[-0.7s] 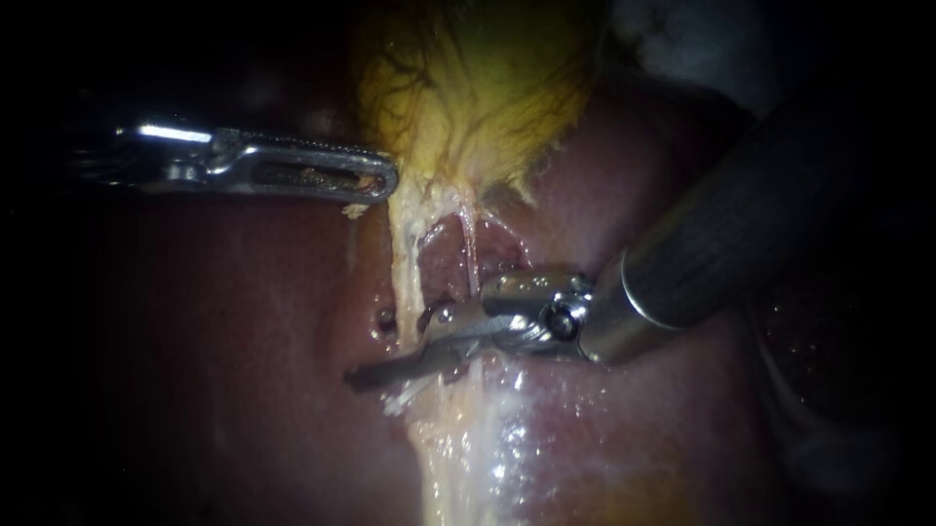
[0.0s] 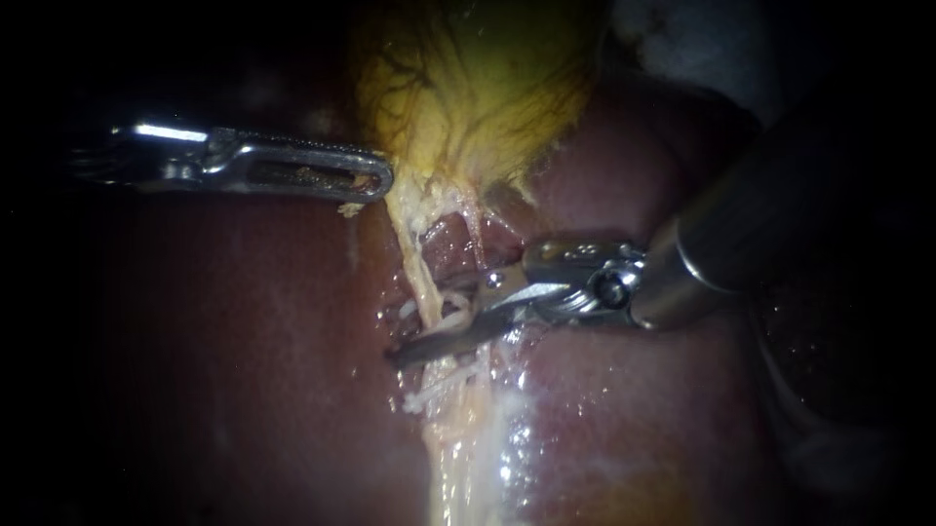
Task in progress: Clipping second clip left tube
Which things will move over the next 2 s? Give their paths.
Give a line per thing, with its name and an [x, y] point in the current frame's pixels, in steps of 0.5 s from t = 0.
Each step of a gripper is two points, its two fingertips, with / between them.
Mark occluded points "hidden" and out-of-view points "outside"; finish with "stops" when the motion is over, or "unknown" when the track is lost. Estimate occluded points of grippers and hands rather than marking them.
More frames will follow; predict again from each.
white surgical clip: [433, 324] [434, 333] [421, 348] [408, 362] [395, 377]
right gripper: [390, 359]/[401, 307] [396, 377]/[398, 320] [385, 386]/[384, 341] [374, 395]/[370, 363] [363, 405]/[357, 384]

